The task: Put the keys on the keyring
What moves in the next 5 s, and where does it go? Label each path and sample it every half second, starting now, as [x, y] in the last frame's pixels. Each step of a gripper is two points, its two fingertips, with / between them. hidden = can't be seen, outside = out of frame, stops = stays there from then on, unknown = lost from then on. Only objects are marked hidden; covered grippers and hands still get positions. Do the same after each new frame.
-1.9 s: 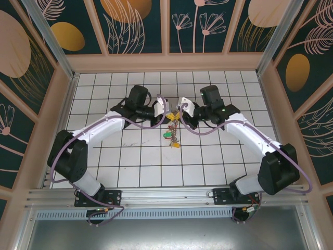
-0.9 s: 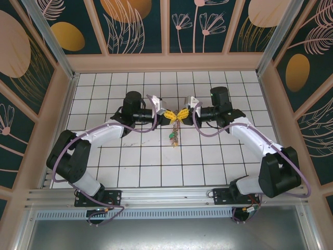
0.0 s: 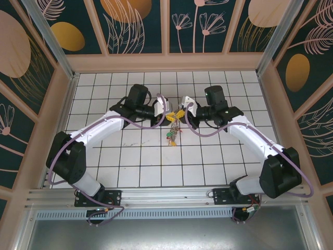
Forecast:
key with red tag: [180, 128] [176, 129] [176, 128] [177, 128] [177, 128] [178, 130] [178, 136] [178, 137] [178, 137] stops

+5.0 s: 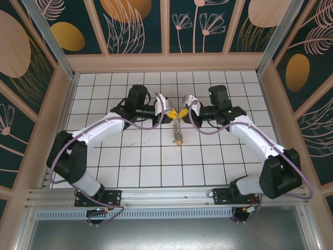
large metal keyring with keys: [177, 127] [178, 128] [179, 127] [181, 128] [180, 129] [180, 129] [178, 130] [185, 134] stops
key with red tag: [177, 134] [177, 132] [176, 130] [180, 131] [176, 132] [180, 131] [182, 134] [201, 135] stops
robot's left gripper: [176, 114]/[176, 117] [175, 117]/[175, 117] [178, 116]/[178, 117] [179, 117]/[179, 118] [180, 115]/[180, 115] [177, 116]/[177, 116] [186, 120]/[186, 121] [200, 123]/[200, 130] [130, 100]/[146, 109] [98, 113]/[116, 115] [92, 113]/[110, 112]
robot's right gripper: [179, 116]/[179, 116] [178, 116]/[178, 116] [180, 117]/[180, 115] [181, 118]/[181, 115] [182, 120]/[183, 117] [189, 117]/[191, 113] [206, 110]/[211, 108] [227, 115]/[234, 118] [227, 114]/[238, 116] [224, 116]/[236, 117] [225, 111]/[242, 114]

